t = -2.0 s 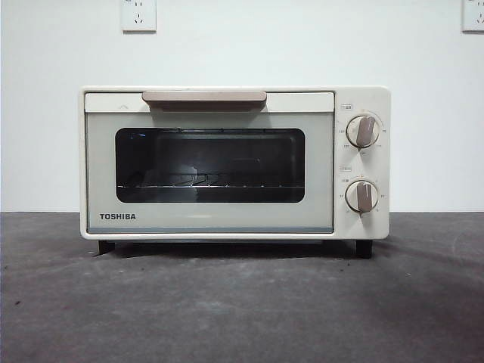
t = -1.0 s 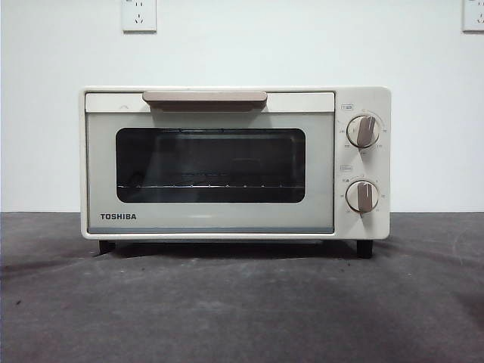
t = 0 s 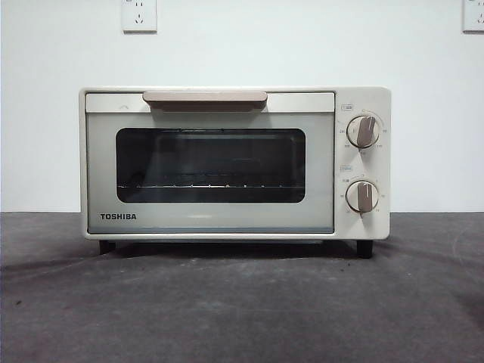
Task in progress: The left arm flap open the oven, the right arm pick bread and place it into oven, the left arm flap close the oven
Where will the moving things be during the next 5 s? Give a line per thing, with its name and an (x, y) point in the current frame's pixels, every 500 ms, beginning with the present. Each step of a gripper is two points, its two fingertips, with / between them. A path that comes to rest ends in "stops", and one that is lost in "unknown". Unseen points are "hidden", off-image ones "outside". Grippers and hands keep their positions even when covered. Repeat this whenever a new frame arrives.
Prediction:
golden bread loaf: hidden hidden hidden hidden hidden (482, 248) (479, 107) (481, 38) stops
left gripper: outside outside outside outside outside outside (139, 25)/(144, 21) (196, 71)/(200, 67) (200, 96)/(204, 92) (193, 99)/(197, 95) (172, 117)/(177, 113)

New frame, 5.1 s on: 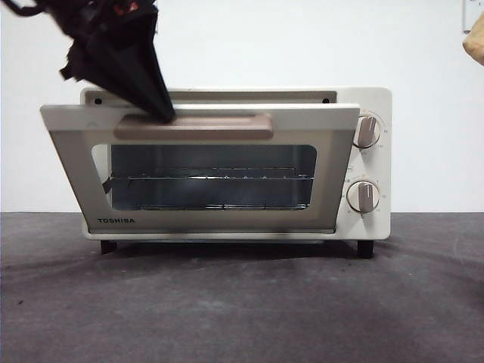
oven door with glass window: (205, 166) (201, 187) (198, 222) (198, 256) stops
golden bread loaf: (481, 38) (481, 38) (481, 38) (444, 42) (341, 91) (254, 154) (257, 162) (256, 169) (256, 174) stops
left gripper: (168, 121)/(172, 116) (157, 174)/(163, 169) (156, 223)/(163, 217) (126, 166)/(133, 159) (75, 59)/(84, 52) (36, 28)/(47, 20) (28, 26)/(40, 19) (26, 27)/(38, 20) (22, 35)/(34, 28) (71, 80)/(82, 73) (62, 133)/(69, 127)
right gripper: outside outside outside outside (351, 58)/(374, 86) (257, 133)/(278, 148) (253, 139)/(281, 157) (239, 135)/(284, 164) (234, 126)/(283, 158) (307, 40)/(369, 79) outside

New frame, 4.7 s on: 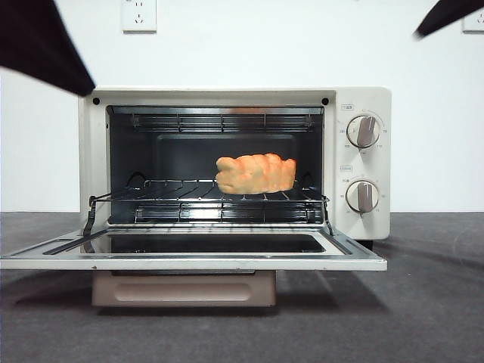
oven door with glass window: (198, 257) (198, 257) (198, 257) (198, 257) (198, 257) (196, 246) (199, 205) (207, 164) stops
left gripper: (84, 95)/(93, 88) (43, 166)/(49, 160) outside outside (2, 289)/(8, 282) (14, 276)/(20, 269) (43, 222)/(46, 216) (78, 135)/(78, 131) (89, 101)/(90, 98) (85, 38)/(85, 34) outside

